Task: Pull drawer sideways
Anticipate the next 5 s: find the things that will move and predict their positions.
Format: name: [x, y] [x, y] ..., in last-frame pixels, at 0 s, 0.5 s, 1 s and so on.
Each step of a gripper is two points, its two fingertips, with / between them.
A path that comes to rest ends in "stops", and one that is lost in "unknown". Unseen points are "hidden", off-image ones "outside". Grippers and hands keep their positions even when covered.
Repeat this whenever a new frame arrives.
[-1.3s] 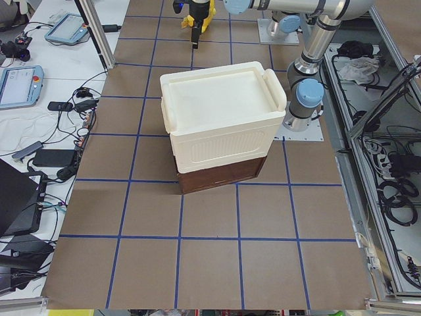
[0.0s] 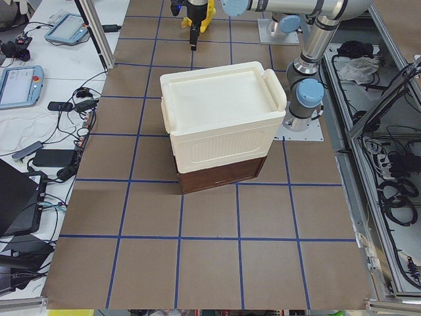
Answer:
black robot gripper: [193, 51]/[193, 47] [194, 61]/[194, 57] [194, 71]/[194, 67] [195, 81]/[195, 78] [193, 88]/[193, 85] [192, 95]/[192, 91] [193, 100]/[193, 96] [194, 102]/[194, 99] stops

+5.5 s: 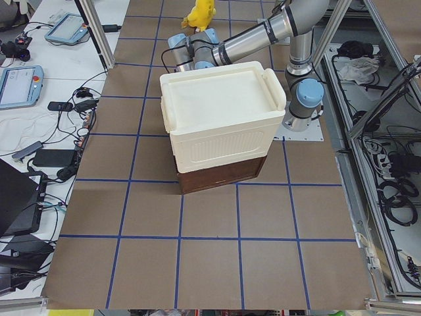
black robot gripper: [195, 104]/[195, 101] [196, 103]/[196, 100] [197, 101]/[197, 99] [196, 101]/[196, 99] [196, 100]/[196, 98] [195, 99]/[195, 96] [195, 97]/[195, 94] [193, 93]/[193, 91] [193, 92]/[193, 89] stops

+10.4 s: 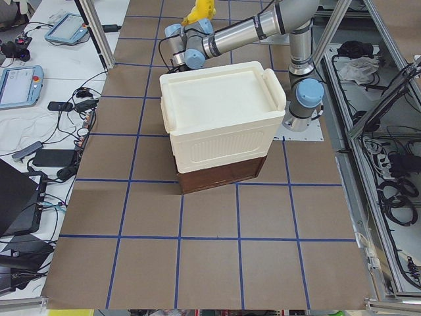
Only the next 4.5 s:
black robot gripper: [195, 93]/[195, 90] [194, 91]/[194, 88] [194, 89]/[194, 87] [193, 88]/[193, 85] [193, 86]/[193, 84] [193, 85]/[193, 82] [192, 80]/[192, 77] [189, 70]/[189, 66] [189, 57]/[189, 53] [189, 48]/[189, 45]

